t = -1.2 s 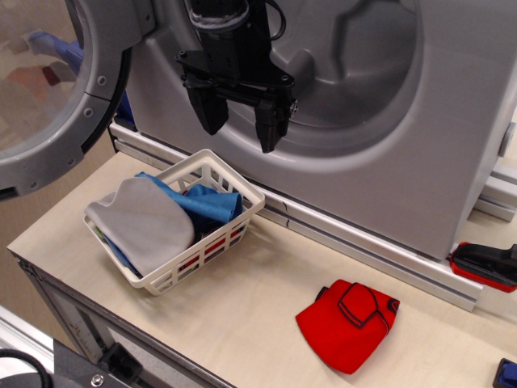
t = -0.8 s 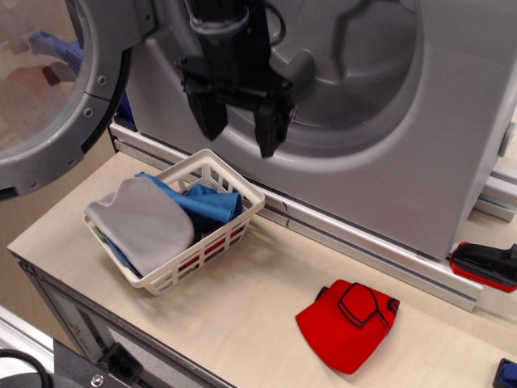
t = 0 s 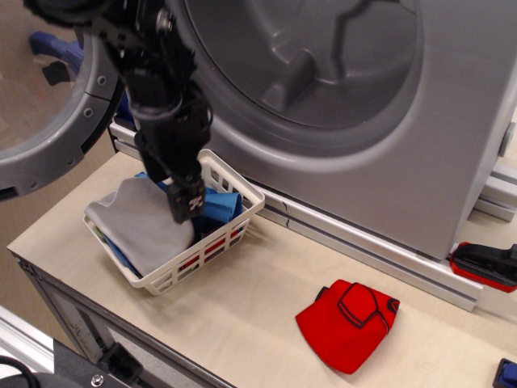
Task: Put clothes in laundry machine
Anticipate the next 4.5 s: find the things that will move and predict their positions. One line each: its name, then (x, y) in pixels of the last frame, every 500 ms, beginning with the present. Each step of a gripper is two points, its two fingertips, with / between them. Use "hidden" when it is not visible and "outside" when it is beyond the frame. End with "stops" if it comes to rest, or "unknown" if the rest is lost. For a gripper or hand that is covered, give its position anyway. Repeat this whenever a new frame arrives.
grey cloth: (141, 224) (140, 215) (148, 181) (155, 147) (163, 113) (256, 84) (329, 70) (343, 75) (335, 91) (335, 91)
plain blue cloth: (196, 205) (198, 198) (204, 156) (211, 114) (218, 71) (304, 40) (365, 35) (361, 39) (343, 48) (343, 48)
blue garment with black stitching: (149, 238) (151, 235) (162, 208) (172, 181) (182, 154) (267, 125) (322, 107) (326, 105) (323, 116) (323, 116)
light green cloth: (158, 237) (161, 233) (178, 204) (195, 175) (212, 145) (279, 123) (317, 112) (320, 108) (315, 118) (315, 118)
red cloth: (190, 242) (193, 239) (208, 211) (223, 183) (238, 155) (282, 137) (303, 133) stops
black robot gripper: (156, 181)/(181, 222) (149, 190)/(170, 224) (157, 155)/(174, 182) (164, 121)/(179, 140) (171, 87)/(183, 99) (261, 56)/(272, 64) (340, 43)/(351, 49) (339, 50)/(362, 61) (297, 66)/(341, 84) (261, 91)/(307, 115)

